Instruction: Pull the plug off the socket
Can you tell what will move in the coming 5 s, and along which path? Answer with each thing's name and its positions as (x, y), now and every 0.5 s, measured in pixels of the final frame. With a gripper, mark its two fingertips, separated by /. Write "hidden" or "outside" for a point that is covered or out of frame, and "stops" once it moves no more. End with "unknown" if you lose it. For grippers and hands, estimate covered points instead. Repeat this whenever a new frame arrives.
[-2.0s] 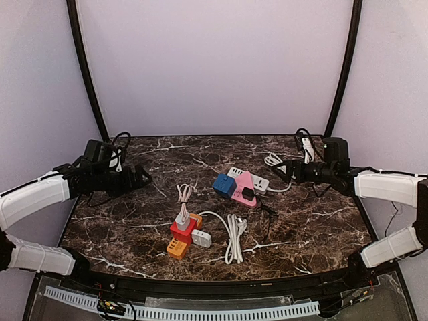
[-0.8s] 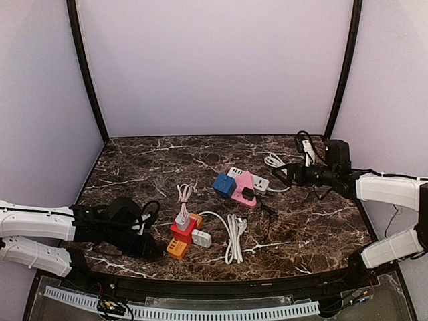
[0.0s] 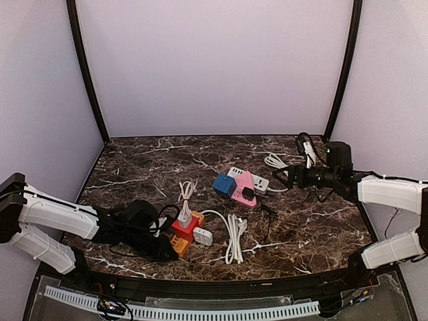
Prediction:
orange power strip: (187, 234) (194, 227) (199, 217) (201, 212) stops
red cube socket: (185, 228) (192, 221) (197, 211) (199, 206) (199, 206) (199, 206) (199, 205) (201, 206) stops
white charger with pink cable: (185, 216) (192, 209) (197, 198) (199, 193) stops
white square plug adapter: (203, 236) (207, 231) (207, 222) (207, 219) (207, 219) (207, 219) hidden hidden hidden hidden hidden
robot's left gripper: (175, 257)/(177, 257) (181, 249)/(184, 249) (187, 233)/(189, 233) (171, 206)/(183, 208) (163, 190)/(180, 201) (170, 185)/(184, 200) (168, 181)/(183, 197) (173, 186)/(185, 201) (185, 188)/(195, 204) (198, 192)/(205, 205) (201, 194)/(204, 199)
robot's right gripper: (273, 174)/(288, 170) (273, 174)/(287, 170) (269, 181)/(283, 175) (250, 200)/(262, 188) (216, 218)/(232, 201) (191, 215)/(213, 196) (188, 211)/(210, 195) (197, 208)/(211, 197) stops

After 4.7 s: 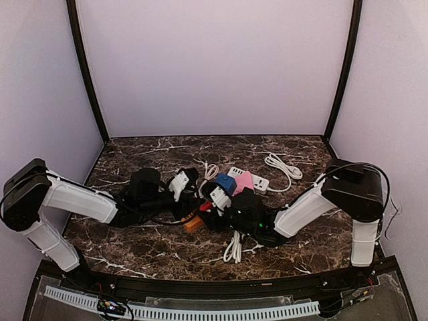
white charger with pink cable: (201, 194) (201, 194) (201, 194) (200, 194) (198, 194) (198, 190) (173, 170) (138, 145) (136, 153) (135, 158) (134, 159)
robot's left gripper: (199, 192)/(204, 201) (200, 194)/(204, 199) (199, 193)/(203, 199) (198, 194)/(202, 199) (199, 194)/(202, 200) (200, 189)/(204, 194) (191, 178)/(195, 183) (136, 143)/(140, 141) (135, 161)/(138, 158) (132, 161)/(138, 153) (125, 165)/(138, 151)

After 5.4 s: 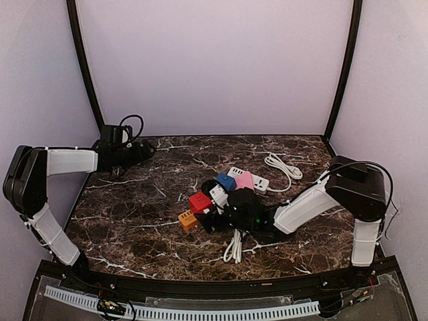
orange power strip: (200, 213) (200, 213) (200, 213) (201, 213) (203, 213) (204, 212) (205, 211) (208, 210) (205, 205) (202, 206) (200, 206)
white square plug adapter: (209, 220) (209, 220) (210, 220) (211, 218) (211, 217) (212, 216) (214, 215) (218, 218) (223, 224) (224, 209) (226, 201)
robot's left gripper: (137, 159)/(155, 150) (158, 178)/(177, 178) (173, 191)/(188, 200) (179, 194)/(189, 212) (191, 196)/(201, 216) (195, 197)/(201, 209) (194, 196)/(202, 208) (198, 195)/(205, 207) (195, 191)/(203, 203) (183, 182)/(199, 201) (186, 170)/(199, 192)
robot's right gripper: (196, 214)/(216, 197) (200, 207)/(217, 192) (205, 221)/(215, 210) (207, 225)/(213, 218) (209, 222)/(212, 218) (211, 221)/(213, 218) (212, 221)/(215, 218) (216, 221)/(218, 219) (221, 229)/(224, 227) (223, 212)/(225, 209) (224, 206)/(226, 202)

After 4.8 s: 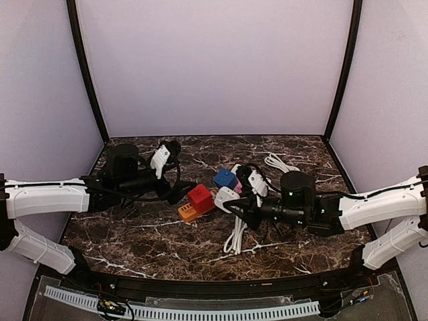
white square plug adapter: (227, 200) (226, 203) (224, 206) (223, 207) (222, 209) (221, 215) (220, 216) (220, 215) (220, 216) stops
robot's left gripper: (180, 164)/(196, 185) (195, 197)/(200, 225) (203, 204)/(205, 230) (207, 202)/(210, 228) (210, 203)/(212, 229) (214, 209)/(213, 231) (214, 214)/(213, 228) (214, 212)/(214, 218) (213, 215)/(214, 220) stops
robot's right gripper: (224, 204)/(227, 201) (224, 207)/(226, 204) (222, 210)/(224, 207) (221, 212)/(222, 208) (220, 214)/(221, 210) (219, 219)/(220, 214) (218, 223)/(219, 219) (218, 220)/(218, 216) (225, 217)/(227, 204) (225, 228)/(225, 219) (224, 223)/(224, 217)

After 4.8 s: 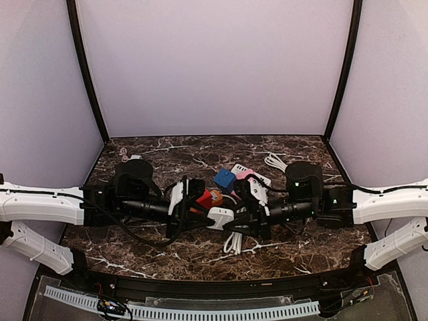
white square plug adapter: (220, 219) (219, 221) (219, 222) (219, 222) (219, 221) (204, 186) (174, 149) (166, 152) (169, 160) stops
robot's left gripper: (213, 217)/(214, 222) (214, 217)/(214, 228) (217, 226)/(216, 231) (217, 224)/(216, 232) (214, 216)/(214, 226) (211, 198)/(212, 202) (171, 146)/(173, 146) (164, 155)/(166, 154) (162, 159)/(168, 155) (155, 162)/(171, 152) (165, 162)/(182, 163)
robot's right gripper: (224, 227)/(224, 216) (224, 223)/(224, 219) (223, 225)/(223, 221) (223, 226)/(223, 221) (223, 224)/(223, 220) (228, 225)/(230, 197) (236, 201)/(250, 176) (232, 203)/(247, 181) (231, 205)/(246, 183) (231, 204)/(246, 183) (237, 193)/(251, 179)

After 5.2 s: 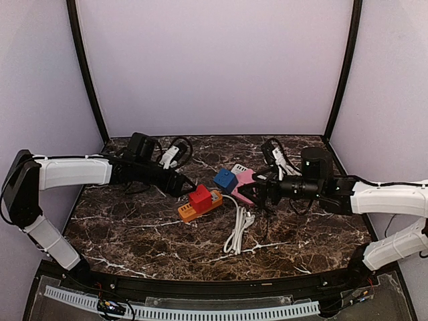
orange power strip: (200, 206) (200, 206) (200, 206) (195, 213) (194, 227) (194, 231) (194, 234) (194, 233) (192, 233) stops
red cube socket: (200, 199) (200, 199) (200, 199) (194, 205) (192, 218) (191, 223) (191, 226) (192, 225) (190, 223) (188, 221) (188, 218)
robot's left gripper: (179, 177)/(194, 187) (189, 178)/(201, 195) (197, 187)/(206, 203) (193, 197)/(199, 211) (192, 212)/(195, 229) (192, 217)/(194, 235) (193, 220)/(194, 237) (194, 218)/(196, 235) (190, 217)/(193, 233) (188, 216)/(191, 233) (186, 213)/(190, 228)
robot's right gripper: (239, 189)/(253, 177) (239, 186)/(251, 175) (240, 188)/(252, 177) (239, 195)/(251, 185) (231, 228)/(236, 214) (226, 233)/(231, 220) (211, 225)/(213, 216) (205, 227)/(208, 219) (202, 225)/(204, 218) (200, 225)/(203, 217) (199, 223)/(202, 216)

